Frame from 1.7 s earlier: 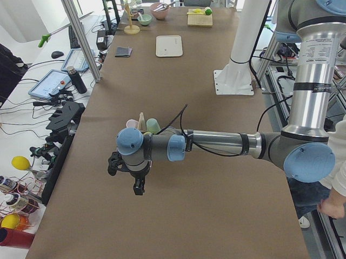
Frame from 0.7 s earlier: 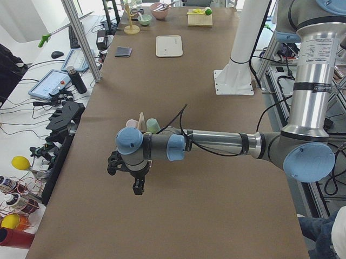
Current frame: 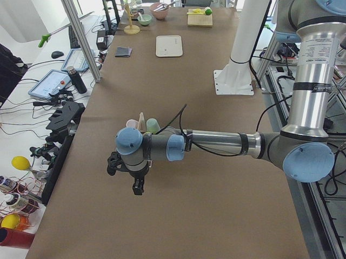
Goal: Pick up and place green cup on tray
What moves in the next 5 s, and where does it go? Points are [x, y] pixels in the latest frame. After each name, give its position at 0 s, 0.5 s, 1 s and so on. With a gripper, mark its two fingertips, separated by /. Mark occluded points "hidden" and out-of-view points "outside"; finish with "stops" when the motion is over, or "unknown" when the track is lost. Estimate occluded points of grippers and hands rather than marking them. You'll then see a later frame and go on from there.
robot's left gripper: [142, 191]/[145, 171] [142, 191]/[145, 171] [141, 191]/[145, 171] [140, 190]/[144, 170] [139, 184]/[143, 164] [141, 159]/[146, 142] [147, 134]/[153, 120] [154, 122]/[163, 110] [160, 122]/[169, 111] [161, 125]/[170, 114] [167, 117]/[179, 111]
robot's right gripper: [184, 8]/[185, 4] [183, 7]/[185, 4] [182, 7]/[184, 4] [180, 11]/[182, 7] [178, 20]/[179, 17] [173, 29]/[173, 26] [167, 35]/[167, 31] [167, 37]/[166, 34] [166, 38]/[166, 36] stops

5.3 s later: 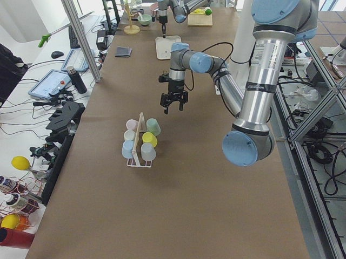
cream rectangular tray: [169, 47] [167, 59] [166, 71] [166, 78] [167, 80] stops
robot's left gripper: [166, 114]/[180, 111] [160, 108]/[175, 113] [162, 110]/[175, 120] [166, 107]/[175, 120] [163, 111]/[171, 124] [162, 116]/[169, 128] [161, 117]/[167, 130] [159, 117]/[164, 129] [156, 117]/[161, 129] [150, 117]/[155, 128] [147, 117]/[152, 129]
robot's right gripper: [165, 38]/[165, 38] [159, 43]/[159, 43] [160, 59]/[160, 58] [162, 67]/[162, 66] [163, 70]/[163, 69] [164, 69]/[164, 69] [163, 68]/[163, 66] [156, 55]/[156, 50] [154, 37]/[151, 32] [158, 22]/[155, 17] [166, 10]/[165, 6]

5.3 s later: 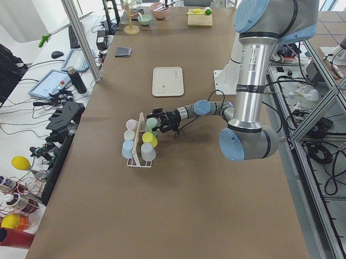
pale green cup: [152, 126] [152, 126] [152, 125] [152, 125] [152, 125] [151, 124] [151, 123] [151, 123] [152, 121] [153, 118] [155, 114]
robot's left gripper: [146, 118]/[152, 130] [146, 120]/[151, 132] [145, 122]/[151, 133] [145, 122]/[150, 133] [145, 124]/[149, 133] [144, 124]/[148, 132] [144, 121]/[148, 130] [144, 121]/[148, 130] [144, 120]/[148, 129] [145, 117]/[149, 126] [146, 110]/[150, 121]

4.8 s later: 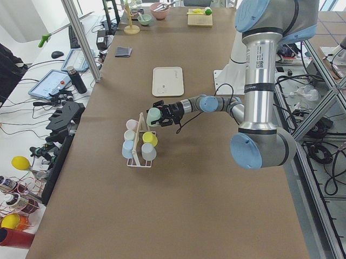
pale green cup: [154, 117] [157, 110] [160, 103] [164, 102] [169, 101] [170, 86] [172, 72] [172, 67] [170, 66] [169, 66] [168, 69]
robot's left gripper: [146, 113]/[150, 123] [148, 105]/[152, 117] [151, 99]/[156, 111] [155, 95]/[161, 104] [161, 101]/[168, 105] [163, 83]/[170, 85] [166, 73]/[173, 72] [167, 68]/[174, 66] [166, 67]/[173, 63] [165, 71]/[172, 67] [161, 75]/[168, 71]

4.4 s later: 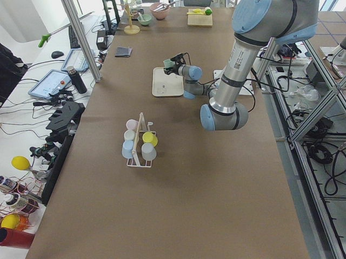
pale green cup: [169, 66] [168, 68] [167, 71] [167, 73] [169, 72] [169, 71] [169, 73] [169, 76] stops
robot's left gripper: [165, 70]/[172, 66] [161, 75]/[168, 71] [162, 76]/[168, 72] [164, 75]/[171, 71] [165, 74]/[172, 71] [164, 74]/[171, 71] [163, 75]/[172, 70] [163, 75]/[172, 70] [162, 75]/[172, 70] [163, 67]/[173, 62] [165, 58]/[176, 54]

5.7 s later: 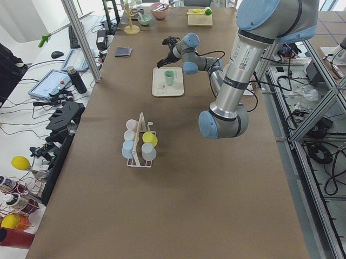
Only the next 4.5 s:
robot's left gripper: [158, 67]/[168, 64] [155, 72]/[165, 67] [139, 86]/[148, 79] [124, 107]/[132, 96] [111, 145]/[120, 133] [122, 175]/[129, 159] [134, 192]/[141, 173] [146, 203]/[151, 183] stops

